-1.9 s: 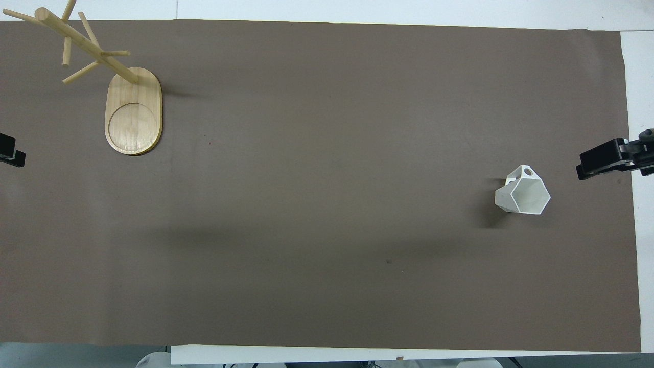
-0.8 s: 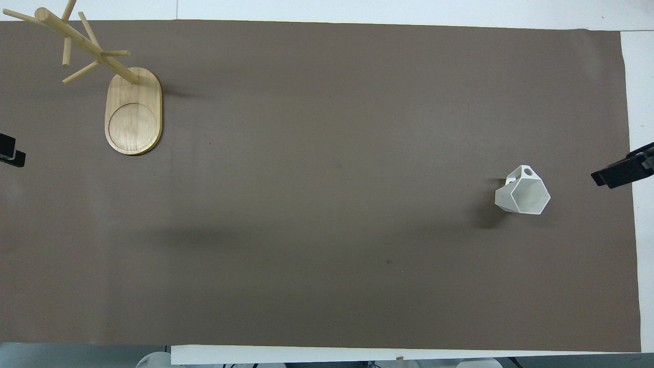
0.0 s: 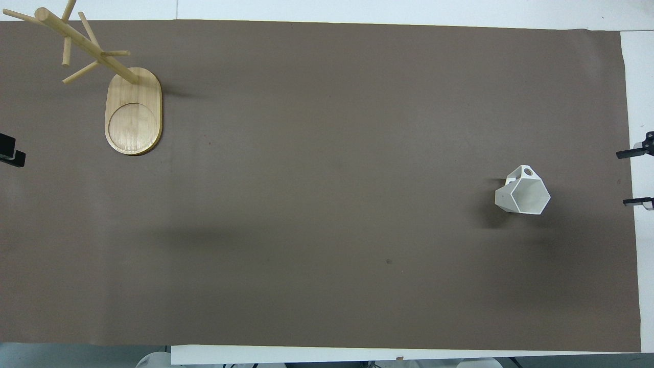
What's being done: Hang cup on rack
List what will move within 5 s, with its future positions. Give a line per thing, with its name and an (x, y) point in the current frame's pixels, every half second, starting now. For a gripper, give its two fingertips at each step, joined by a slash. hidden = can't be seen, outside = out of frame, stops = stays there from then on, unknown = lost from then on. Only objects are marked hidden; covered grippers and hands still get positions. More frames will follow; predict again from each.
white hexagonal cup: (523, 192) (523, 192) (523, 192) (523, 192) (522, 190) (521, 192) (516, 192) (489, 163) (362, 126) (297, 133) (249, 140)
robot's left gripper: (16, 160)/outside (16, 160)/outside (16, 160)/outside (16, 160)/outside (16, 160)/outside (16, 160)/outside (16, 161)/outside (15, 161)/outside (65, 155)/(8, 159) (148, 143)/(97, 155) (193, 141)/(144, 156)
robot's right gripper: (617, 157)/(624, 201) (571, 189)/(575, 228) (536, 179)/(538, 217) (530, 177)/(532, 214) (520, 174)/(522, 212) (514, 181)/(516, 218) (502, 183)/(505, 214) (467, 150)/(470, 182) (343, 117)/(340, 149) (278, 116)/(272, 150) (248, 131)/(241, 165)

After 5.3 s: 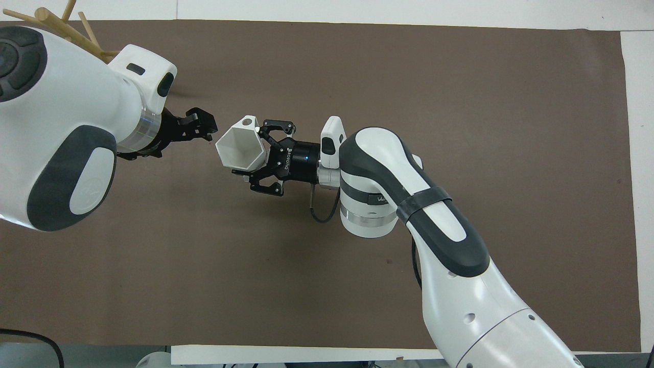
white hexagonal cup: (241, 145) (239, 148) (241, 147) (242, 145) (227, 120) (209, 91) (174, 88) (158, 79) (150, 69) (147, 72) (139, 72)
robot's left gripper: (205, 135)/(159, 151) (227, 146)/(189, 161) (222, 157)/(211, 162) (221, 155)/(220, 156) (220, 133)/(219, 134) (188, 108)/(187, 109) (161, 107)/(160, 108) (144, 97)/(144, 98) (135, 87)/(135, 88) (138, 90)/(137, 91) (127, 90)/(126, 91)
robot's right gripper: (239, 136)/(232, 170) (236, 137)/(229, 171) (236, 137)/(228, 171) (238, 133)/(229, 168) (270, 111)/(259, 153) (367, 98)/(367, 140) (458, 123)/(466, 162) (538, 133)/(541, 175) (568, 138)/(550, 177) (647, 157)/(594, 171) (637, 171)/(577, 170)

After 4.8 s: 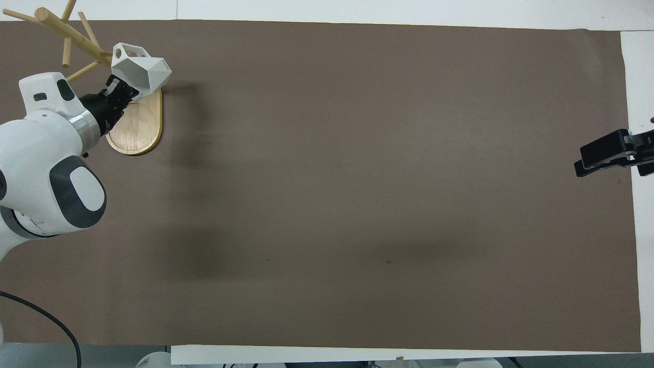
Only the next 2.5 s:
white hexagonal cup: (141, 72) (134, 72) (130, 64) (129, 70) stops
robot's left gripper: (132, 90)/(131, 91) (121, 90)/(121, 92) (134, 86)/(123, 114) (126, 120)/(92, 145) (54, 145)/(3, 154) (22, 158)/outside
robot's right gripper: (641, 169)/(581, 169) (636, 173)/(576, 171) (644, 175)/(584, 171) (647, 176)/(587, 171) (647, 176)/(586, 172) (651, 163)/(590, 159)

